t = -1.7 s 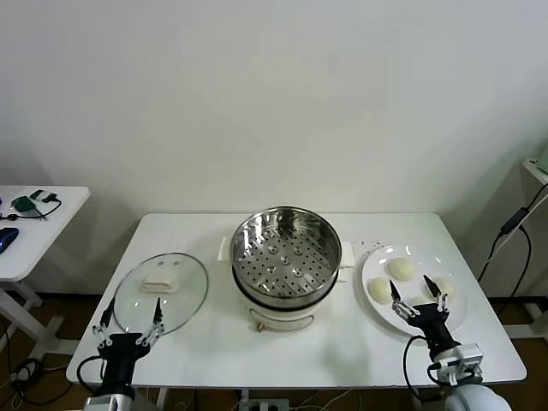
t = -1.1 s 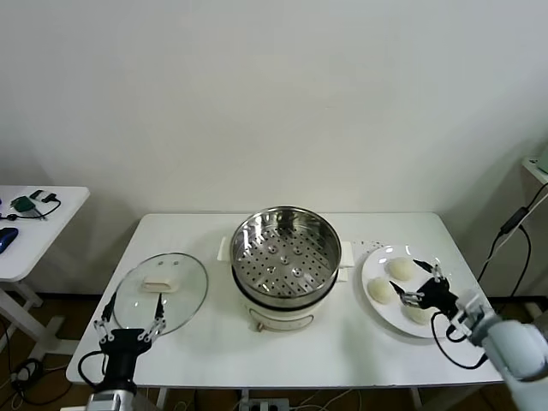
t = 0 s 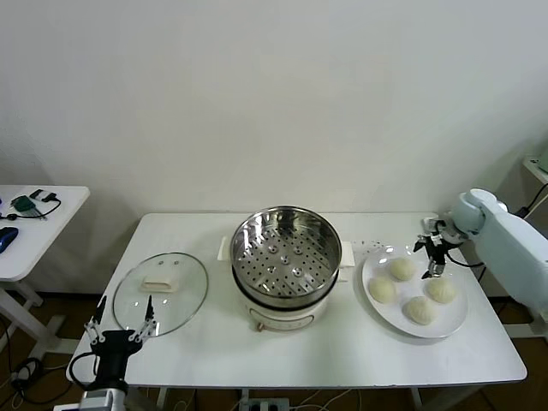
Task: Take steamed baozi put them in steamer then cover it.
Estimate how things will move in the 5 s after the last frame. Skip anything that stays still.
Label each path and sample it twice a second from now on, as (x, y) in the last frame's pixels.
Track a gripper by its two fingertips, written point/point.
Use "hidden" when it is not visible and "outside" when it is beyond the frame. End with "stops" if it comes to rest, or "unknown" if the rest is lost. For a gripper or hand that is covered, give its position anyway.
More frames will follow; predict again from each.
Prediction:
white baozi: (402, 269) (402, 269) (402, 268) (392, 246) (369, 213) (315, 208) (291, 229) (287, 237) stops
robot's left gripper: (104, 297)/(148, 297) (100, 298)/(144, 297) (97, 299)/(141, 297) (93, 303)/(138, 300) (97, 305)/(142, 303) (98, 309)/(143, 308) (96, 312)/(141, 310) (95, 312)/(141, 310) (95, 312)/(140, 311) (99, 314)/(145, 313) (97, 315)/(144, 314)
robot's right gripper: (411, 253)/(418, 279) (402, 257)/(409, 282) (400, 258)/(407, 279) (389, 224)/(402, 244) (332, 191)/(355, 205) (284, 215)/(311, 220) (275, 234)/(300, 235) (273, 236)/(303, 238) (299, 218)/(332, 226) (372, 225)/(391, 255) (400, 264)/(407, 295)

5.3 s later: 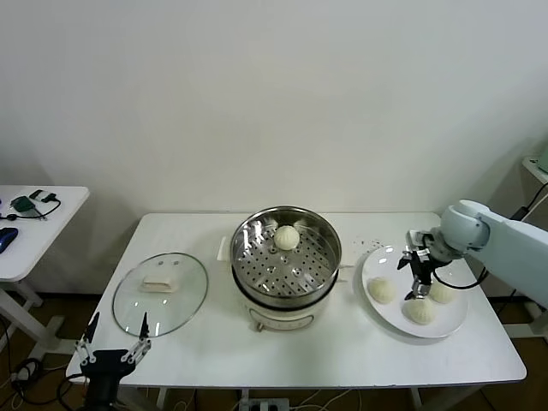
white baozi: (382, 290) (382, 290) (380, 289) (372, 255) (354, 225) (300, 216) (267, 243) (263, 253) (259, 262) stops
robot's right gripper: (395, 272)/(399, 301) (381, 276)/(383, 302) (380, 279)/(381, 300) (376, 246)/(377, 267) (331, 201)/(332, 223) (279, 217)/(280, 239) (261, 242)/(263, 265) (258, 246)/(261, 274) (292, 224)/(297, 253) (376, 236)/(385, 267) (419, 279)/(430, 310)

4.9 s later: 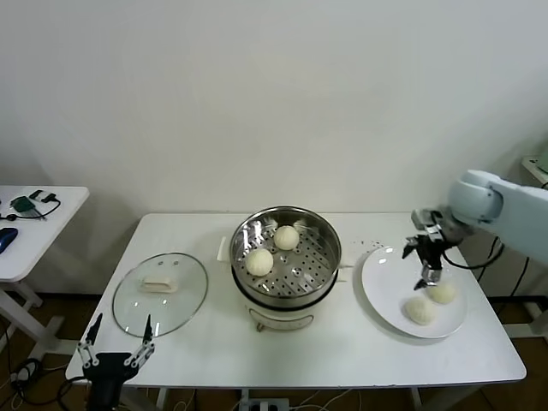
white baozi: (421, 310) (421, 310) (421, 310) (404, 291) (375, 261) (346, 230) (313, 244) (290, 276) (290, 282) stops
robot's left gripper: (100, 315)/(146, 316) (97, 318)/(144, 319) (97, 321)/(144, 321) (97, 321)/(144, 322) (101, 321)/(147, 322) (106, 321)/(152, 323) (107, 323)/(152, 325) (108, 321)/(154, 323) (109, 320)/(155, 323) (111, 315)/(157, 318) (112, 313)/(158, 316)
robot's right gripper: (415, 272)/(426, 303) (425, 292)/(435, 322) (418, 295)/(428, 325) (418, 295)/(427, 319) (390, 237)/(410, 256) (329, 209)/(356, 217) (284, 254)/(312, 254) (274, 279)/(305, 277) (275, 267)/(310, 269) (323, 217)/(351, 238) (403, 229)/(417, 258)

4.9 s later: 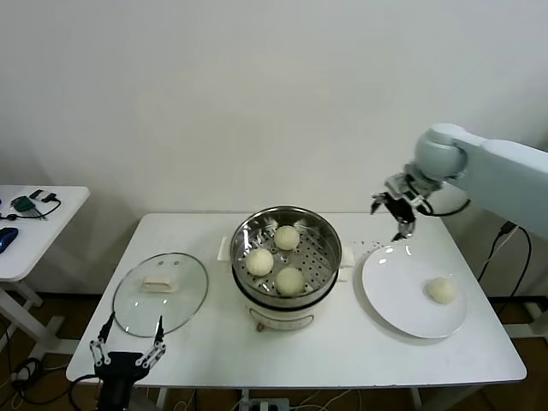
white baozi: (442, 290) (442, 290) (442, 290) (442, 290) (439, 284) (417, 253) (361, 197) (328, 215) (312, 244) (311, 255) (311, 256)
robot's right gripper: (392, 221)/(409, 250) (434, 257)/(444, 285) (443, 274)/(452, 302) (439, 277)/(447, 305) (441, 275)/(447, 297) (410, 228)/(413, 249) (353, 175)/(356, 197) (317, 207)/(322, 229) (314, 241)/(320, 263) (313, 244)/(319, 267) (312, 235)/(320, 263)

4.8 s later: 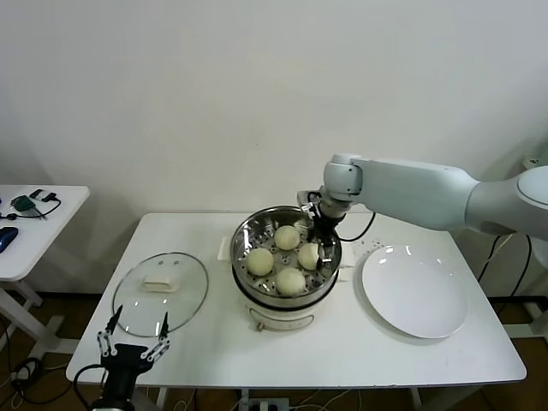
glass lid with white handle: (160, 294) (160, 294) (160, 294) (160, 294) (160, 294) (160, 294) (160, 294) (160, 294) (160, 292) (157, 291) (139, 281)
robot's left gripper: (120, 307)/(164, 313) (120, 305)/(163, 311) (117, 298)/(161, 304) (118, 292)/(161, 301) (134, 279)/(160, 299) (155, 273)/(161, 294) (152, 266)/(154, 287) (152, 258)/(156, 278) (153, 257)/(158, 272) (154, 264)/(156, 267) (136, 254)/(137, 256)
robot's right gripper: (311, 240)/(319, 267) (317, 221)/(323, 250) (324, 195)/(318, 226) (354, 183)/(332, 206) (407, 210)/(378, 221) (437, 235)/(405, 240) (446, 242)/(412, 247) (451, 245)/(418, 249) (450, 249)/(417, 253) (448, 248)/(414, 252) (450, 244)/(416, 249)

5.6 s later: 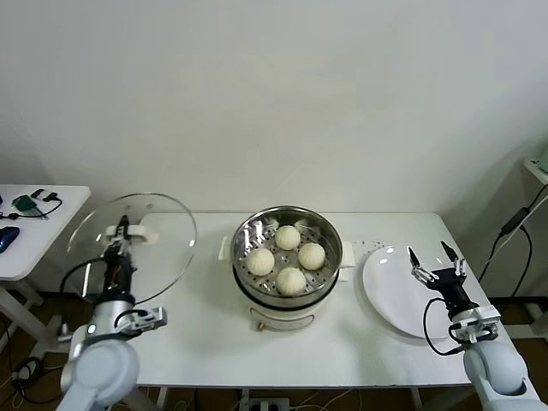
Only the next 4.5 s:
glass lid with white handle: (132, 250) (215, 229) (262, 240) (285, 247) stops
robot's left gripper: (122, 217)/(123, 219) (208, 195)/(208, 197) (262, 205)/(262, 208) (285, 213)/(285, 215) (285, 216)/(285, 218) (283, 217)/(283, 220) (280, 219)/(280, 222) (279, 216)/(280, 233) (262, 218)/(268, 244) (189, 222)/(216, 244)
robot's right gripper: (442, 242)/(409, 248) (440, 243)/(407, 248) (444, 246)/(411, 251) (447, 246)/(414, 251) (447, 246)/(414, 251) (446, 246)/(413, 251) (447, 245)/(414, 251) (451, 244)/(418, 249) (452, 244)/(419, 248) (451, 248)/(418, 252)

